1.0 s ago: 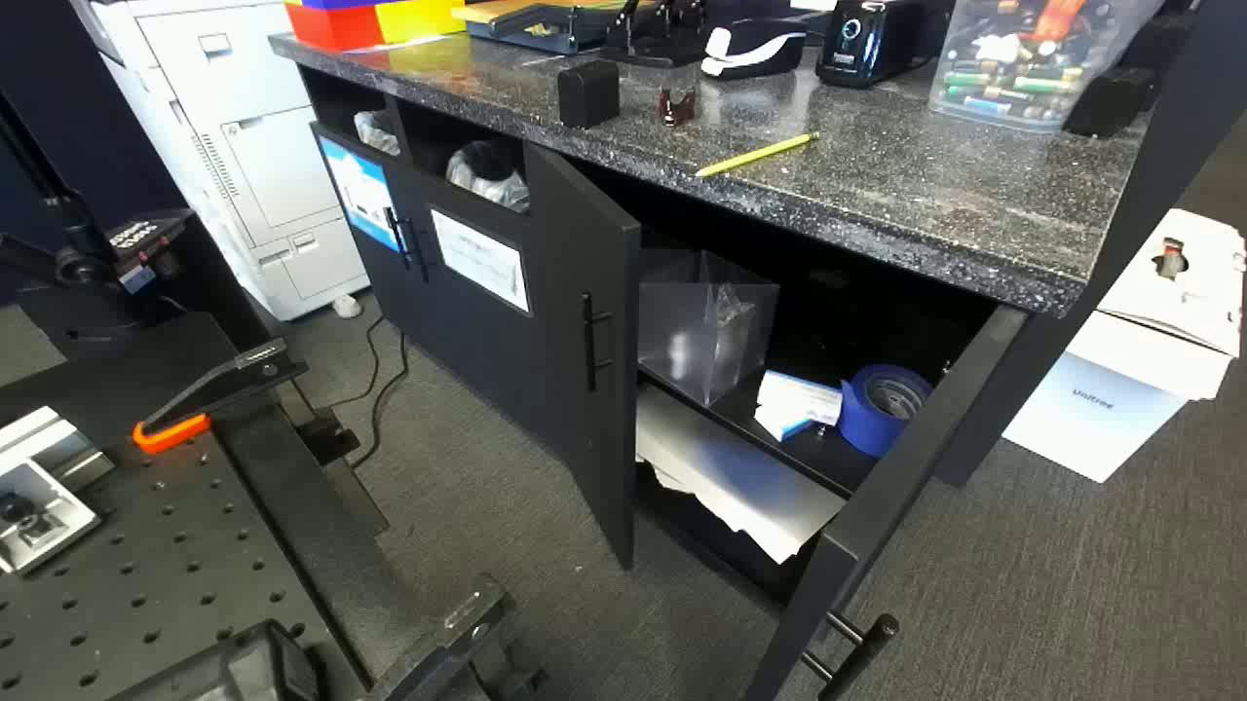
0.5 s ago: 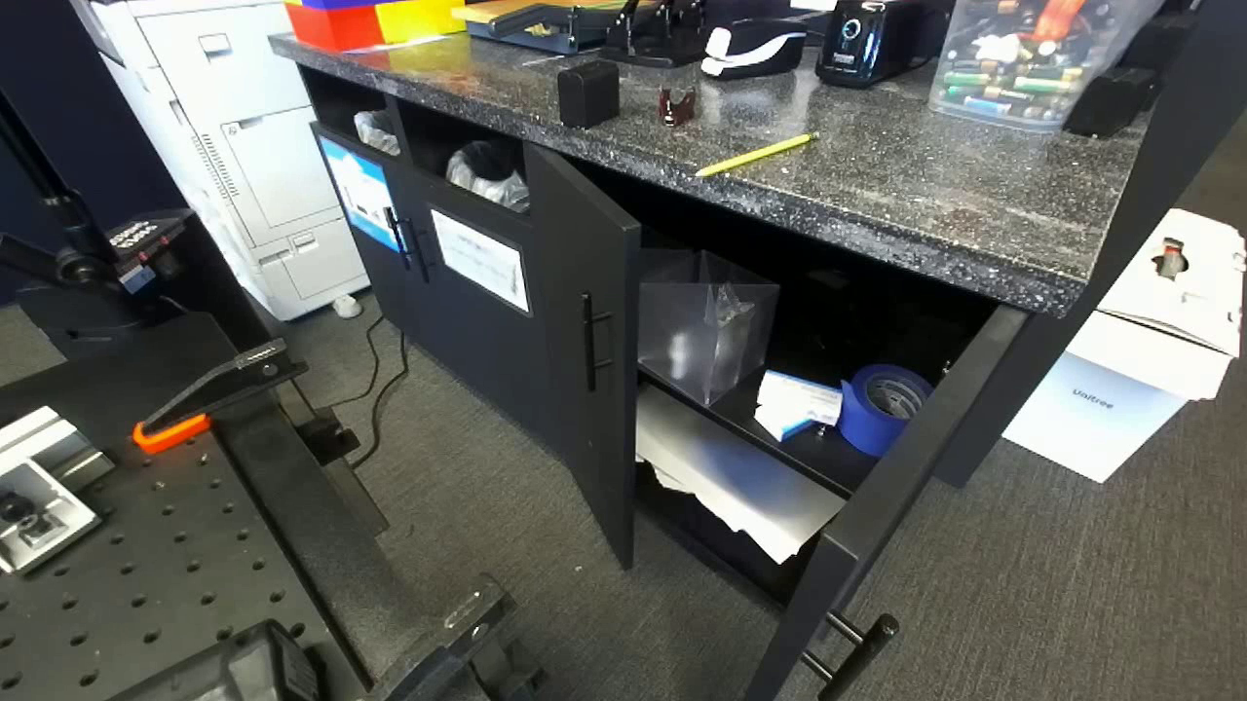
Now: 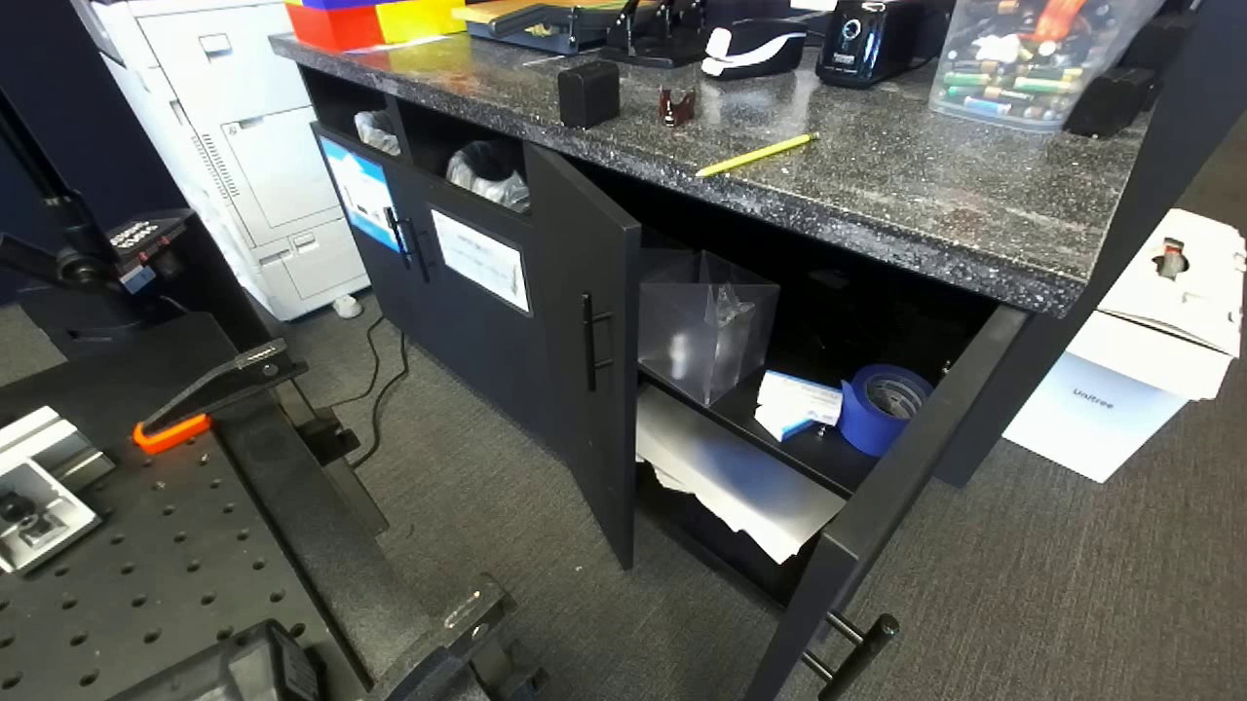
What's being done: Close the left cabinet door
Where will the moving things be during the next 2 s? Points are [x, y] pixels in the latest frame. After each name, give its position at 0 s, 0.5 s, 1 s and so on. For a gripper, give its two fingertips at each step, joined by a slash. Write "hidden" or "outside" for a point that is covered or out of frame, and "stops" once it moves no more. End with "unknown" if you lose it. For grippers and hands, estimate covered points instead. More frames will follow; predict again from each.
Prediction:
black cabinet door: [588, 350] [588, 350] [588, 350] [599, 347] [614, 339]
gripper: outside [496, 290]/[446, 227] [576, 327]/[540, 269] [650, 319]/[618, 270] [687, 302]/[653, 257]

